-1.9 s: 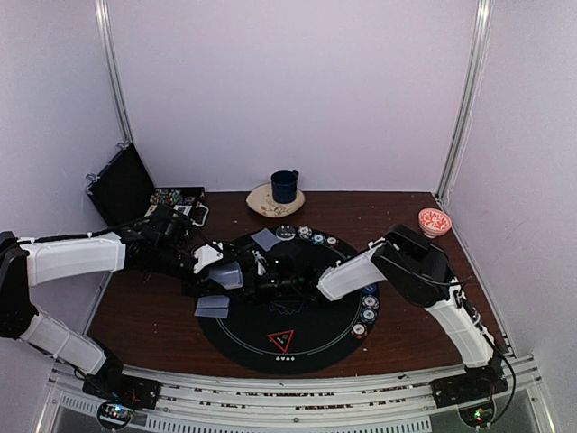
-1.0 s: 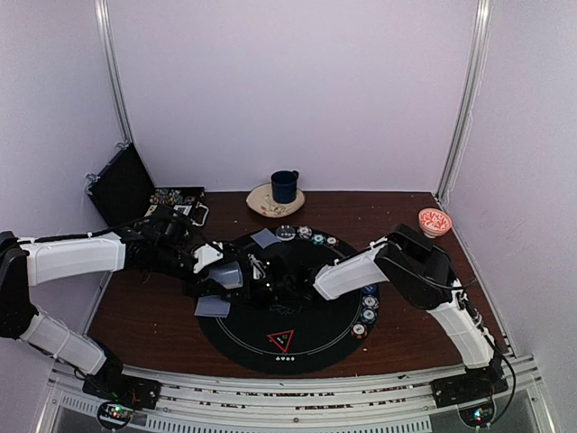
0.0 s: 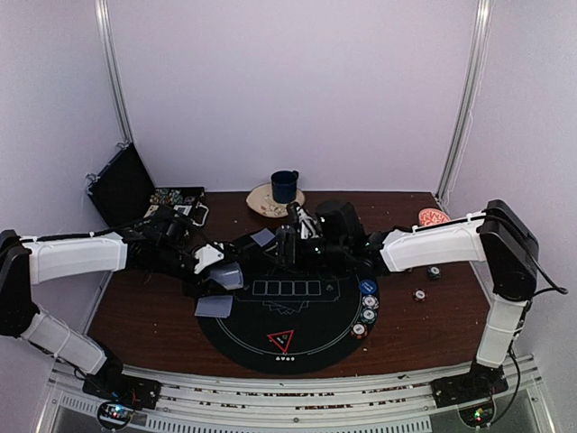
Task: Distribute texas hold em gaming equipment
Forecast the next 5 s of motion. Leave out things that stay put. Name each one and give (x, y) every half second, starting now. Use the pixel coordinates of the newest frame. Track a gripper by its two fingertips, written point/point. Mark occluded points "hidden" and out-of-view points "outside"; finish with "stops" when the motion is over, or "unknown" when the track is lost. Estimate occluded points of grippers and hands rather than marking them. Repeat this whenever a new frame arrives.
blue-backed playing card: (225, 273) (227, 276) (228, 279) (230, 281) (234, 280) (241, 279) (254, 276) (304, 256) (340, 263) (362, 265) (359, 261)
right gripper: (262, 251)/(265, 262) (250, 260)/(253, 270) (237, 269)/(241, 277) (229, 277)/(232, 282) (237, 276)/(238, 280) (246, 273)/(246, 276) (259, 271)/(260, 275) (308, 252)/(309, 255) (344, 258)/(345, 261) (366, 261)/(366, 264) (362, 257)/(363, 260)

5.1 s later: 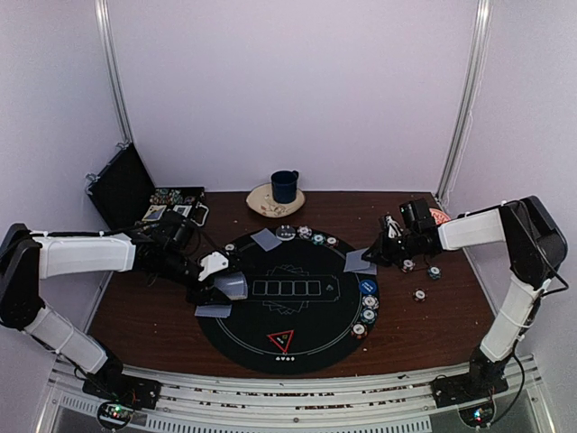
blue-backed playing card: (230, 283) (230, 283) (230, 283) (230, 283) (230, 284) (230, 284) (232, 284) (239, 283) (271, 259) (267, 237) (265, 237)
right gripper: (362, 256)/(362, 259) (364, 255)/(368, 261) (344, 244)/(348, 255) (308, 238)/(311, 253) (237, 265)/(241, 276) (228, 276)/(231, 285) (232, 280)/(233, 284) (242, 278)/(243, 282) (275, 255)/(276, 259) (269, 234)/(270, 238) (268, 236)/(269, 239)

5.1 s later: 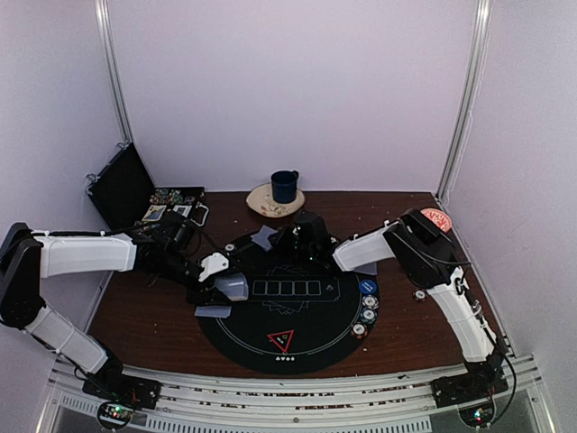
right gripper: (268, 237)/(269, 240) (269, 236)/(270, 239) (269, 235)/(270, 238) (269, 234)/(270, 240) (267, 235)/(270, 244) (266, 238)/(269, 249) (266, 240)/(270, 251) (273, 235)/(276, 246) (272, 236)/(276, 247) (256, 252)/(260, 263) (239, 268)/(244, 279)

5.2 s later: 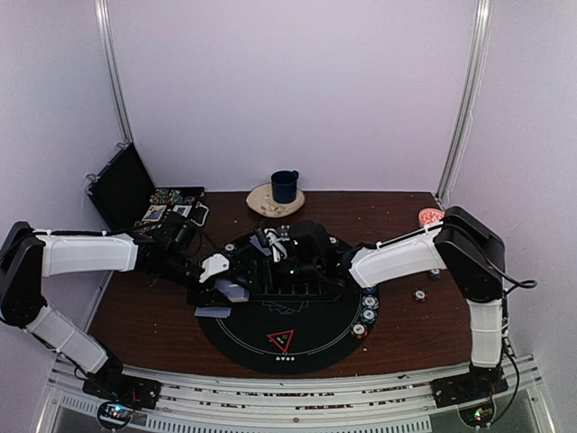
blue-backed playing card: (232, 285) (232, 285) (232, 285) (240, 281) (252, 275) (277, 241) hidden hidden hidden hidden hidden
right gripper: (232, 276)/(237, 286) (231, 282)/(233, 287) (232, 282)/(233, 286) (242, 277)/(243, 281) (255, 271)/(256, 275) (279, 237)/(280, 241) (247, 259)/(248, 262) (241, 272)/(243, 275) stops

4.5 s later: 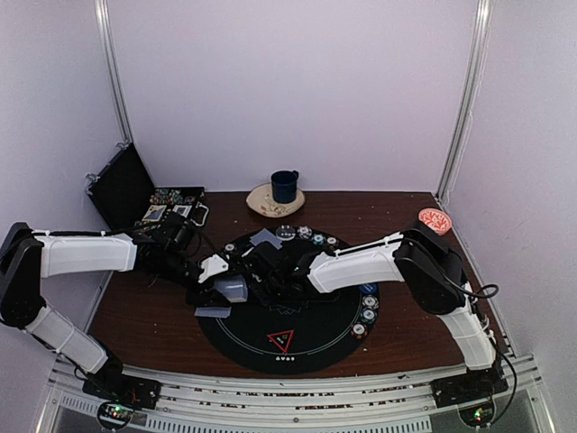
right gripper: (242, 275)/(243, 278) (239, 273)/(241, 276) (237, 273)/(239, 277) (236, 273)/(239, 278) (235, 272)/(240, 279) (243, 271)/(249, 280) (253, 256)/(257, 268) (239, 279)/(244, 289) (226, 284)/(231, 291) (220, 278)/(225, 284) (223, 275)/(225, 281)

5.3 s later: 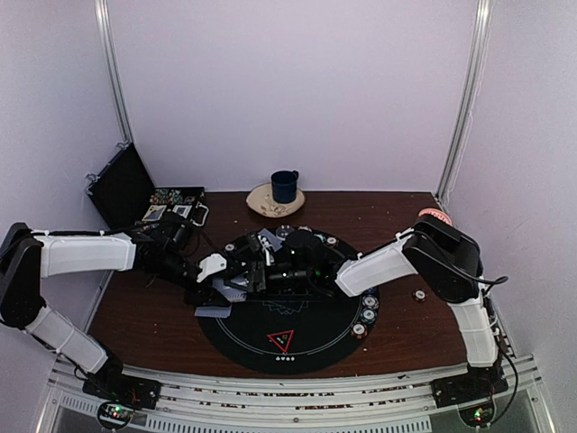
deck of blue-backed cards: (229, 289) (226, 293) (225, 297) stops
left gripper: (237, 272)/(228, 303) (235, 275)/(225, 309) (234, 279)/(225, 315) (236, 281)/(226, 316) (237, 282)/(227, 317) stops

